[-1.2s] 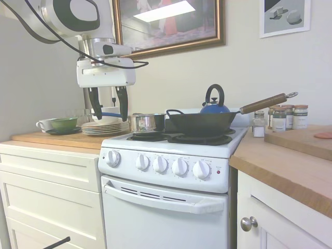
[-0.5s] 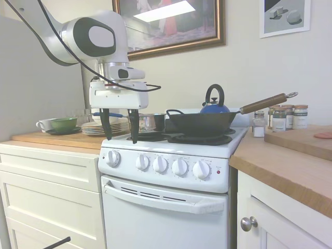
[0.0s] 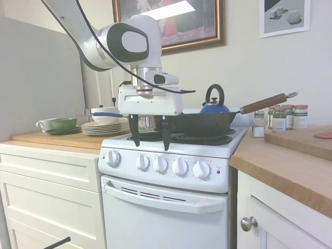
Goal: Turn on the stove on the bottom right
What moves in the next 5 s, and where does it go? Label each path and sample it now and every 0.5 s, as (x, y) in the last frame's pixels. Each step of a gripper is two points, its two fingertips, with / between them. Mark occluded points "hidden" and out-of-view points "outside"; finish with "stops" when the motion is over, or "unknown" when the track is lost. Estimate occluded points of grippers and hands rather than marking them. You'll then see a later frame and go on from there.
gripper: (161, 145)/(138, 142) (178, 151)/(162, 149) (183, 150)/(177, 149) (189, 154)/(189, 154) (194, 160)/(194, 160) (200, 162)/(200, 162) (203, 160)/(203, 160) (202, 160)/(202, 160) (200, 160)/(200, 160) (191, 160)/(191, 160) (189, 166)/(189, 166)

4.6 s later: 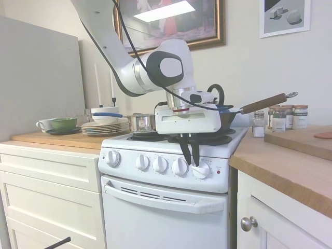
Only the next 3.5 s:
gripper: (190, 160)/(190, 160) (190, 168)/(190, 168) (192, 177)/(192, 177) (187, 170)/(187, 170) (168, 152)/(168, 152) (163, 155)/(162, 155) (164, 163)/(150, 162) (167, 160)/(143, 157)

